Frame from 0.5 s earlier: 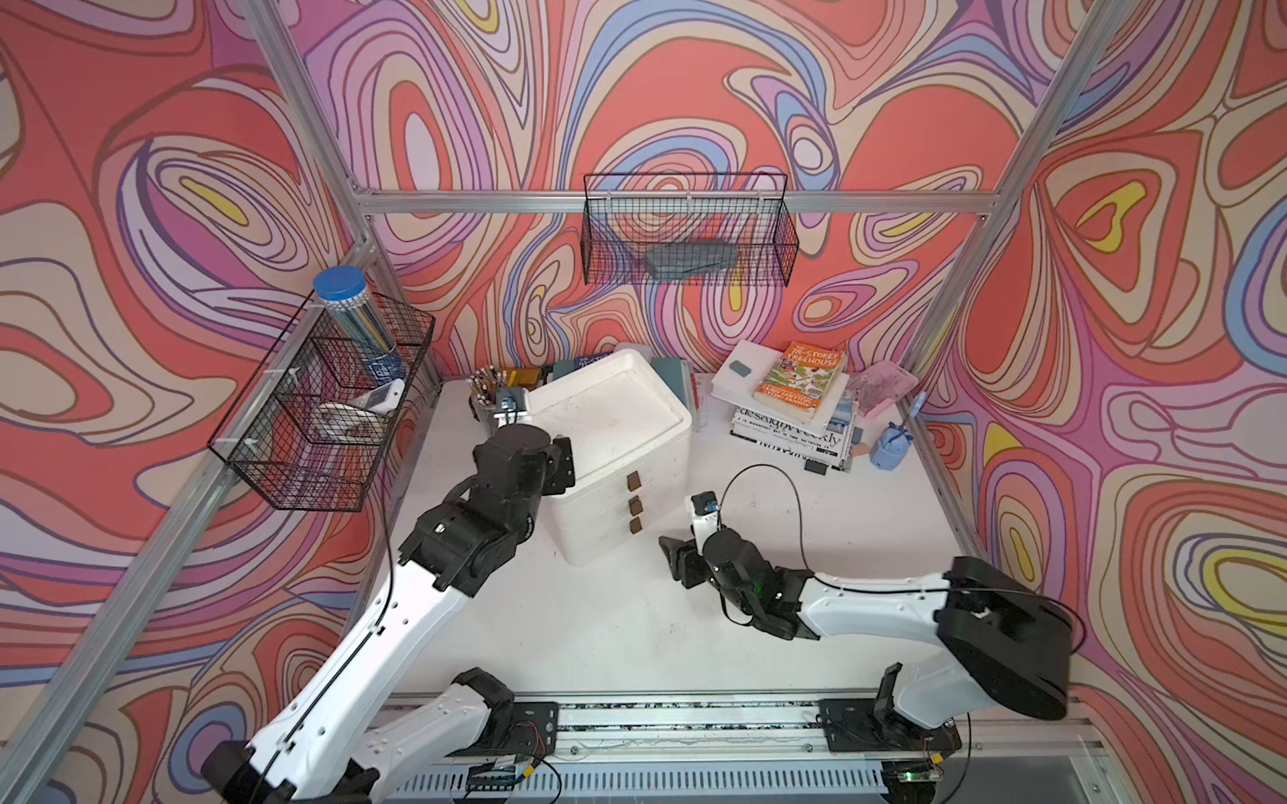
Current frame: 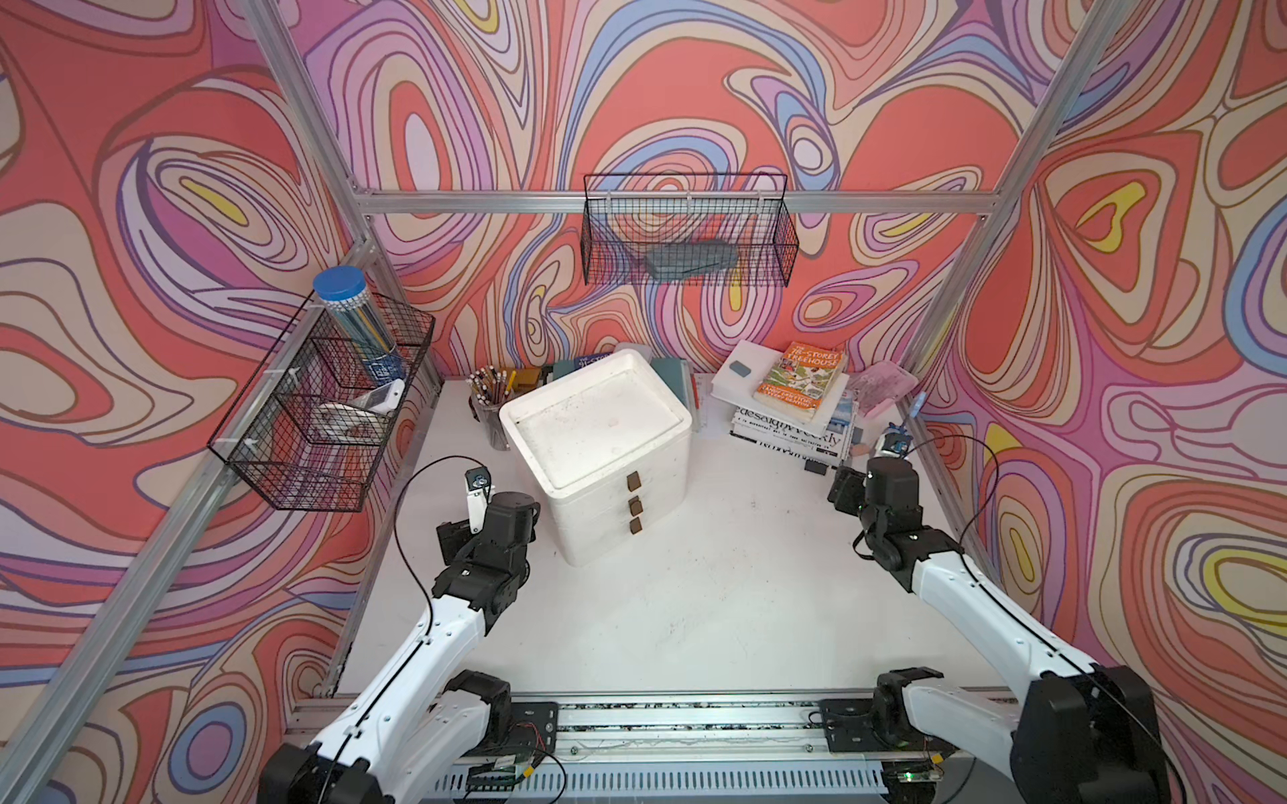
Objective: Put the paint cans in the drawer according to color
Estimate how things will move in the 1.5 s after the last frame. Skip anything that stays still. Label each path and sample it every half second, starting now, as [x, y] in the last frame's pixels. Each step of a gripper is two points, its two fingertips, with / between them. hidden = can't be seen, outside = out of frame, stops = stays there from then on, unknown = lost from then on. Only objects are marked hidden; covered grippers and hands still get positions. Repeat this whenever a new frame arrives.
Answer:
robot's left gripper: [451, 524]/[505, 508] [484, 516]/[532, 513] [487, 491]/[535, 487] [489, 491]/[536, 488]

